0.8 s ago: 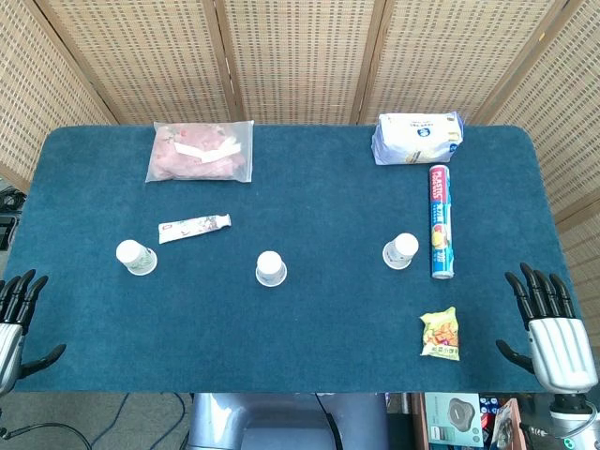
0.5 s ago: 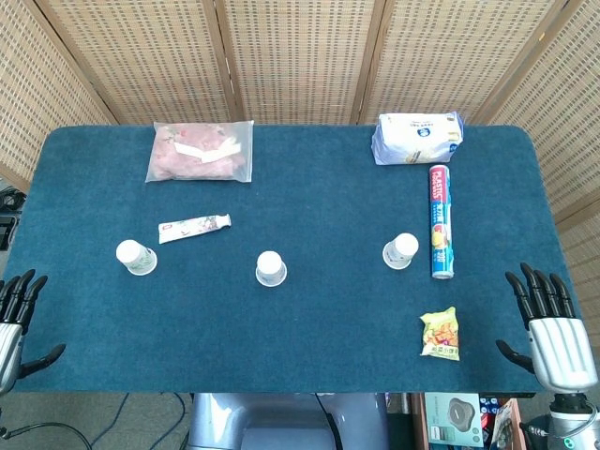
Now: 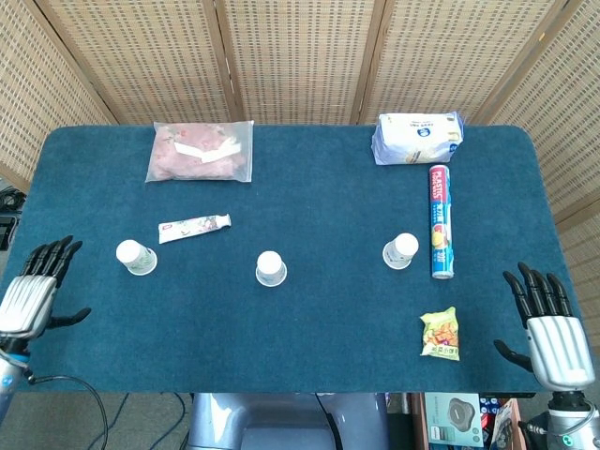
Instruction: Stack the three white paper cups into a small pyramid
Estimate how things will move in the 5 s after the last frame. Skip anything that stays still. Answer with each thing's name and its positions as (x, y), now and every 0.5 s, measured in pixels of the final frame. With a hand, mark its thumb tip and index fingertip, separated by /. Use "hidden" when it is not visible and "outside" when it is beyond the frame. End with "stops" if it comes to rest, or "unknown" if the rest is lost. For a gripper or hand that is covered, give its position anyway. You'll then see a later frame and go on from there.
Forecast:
white paper cup: (137, 258) (137, 258) (138, 256) (142, 252) (193, 262) (226, 267) (242, 266) (248, 265) stops
left robot hand: (90, 309)/(82, 242) (126, 275)/(127, 227) (132, 266)/(134, 235) (138, 261)/(137, 233) (187, 271)/(192, 240) (219, 276)/(228, 243) (235, 275)/(244, 243) (238, 275)/(250, 232) (219, 270)/(233, 211) (115, 269)/(104, 202) (73, 280)/(49, 212)
right robot hand: (495, 340)/(504, 272) (498, 337)/(509, 269) (496, 337)/(506, 268) (496, 336)/(505, 267) (494, 337)/(504, 268) (496, 336)/(507, 267) (499, 335)/(512, 266) (499, 335)/(512, 265) (497, 334)/(509, 265) (454, 311)/(448, 242) (416, 283)/(402, 226)

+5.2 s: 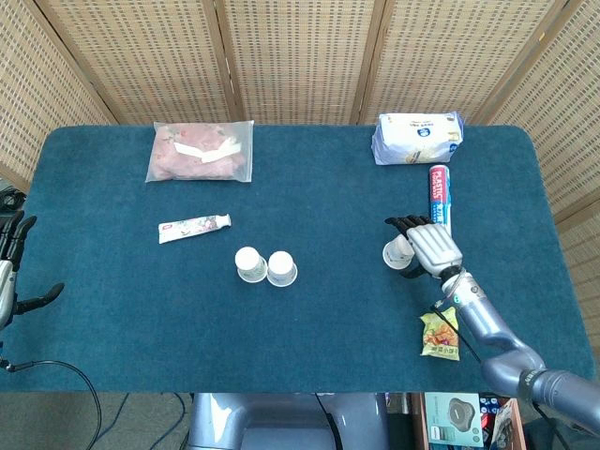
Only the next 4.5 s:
white paper cup: (400, 251) (400, 251) (398, 246) (332, 240) (277, 248) (270, 254) stops
left robot hand: (63, 285)/(36, 217) (64, 283)/(38, 217) (67, 285)/(43, 218) (72, 289)/(51, 222) (71, 288)/(50, 220) (70, 286)/(48, 220) (70, 287)/(49, 220) (68, 286)/(46, 220) (67, 286)/(45, 219) (72, 290)/(51, 224)
right robot hand: (402, 273)/(385, 221) (400, 263)/(388, 226) (398, 255)/(392, 230) (337, 252)/(321, 222) (281, 262)/(259, 230) (274, 267)/(247, 237) (271, 269)/(242, 240) (269, 269)/(241, 239) (272, 272)/(236, 229) (304, 258)/(267, 211)

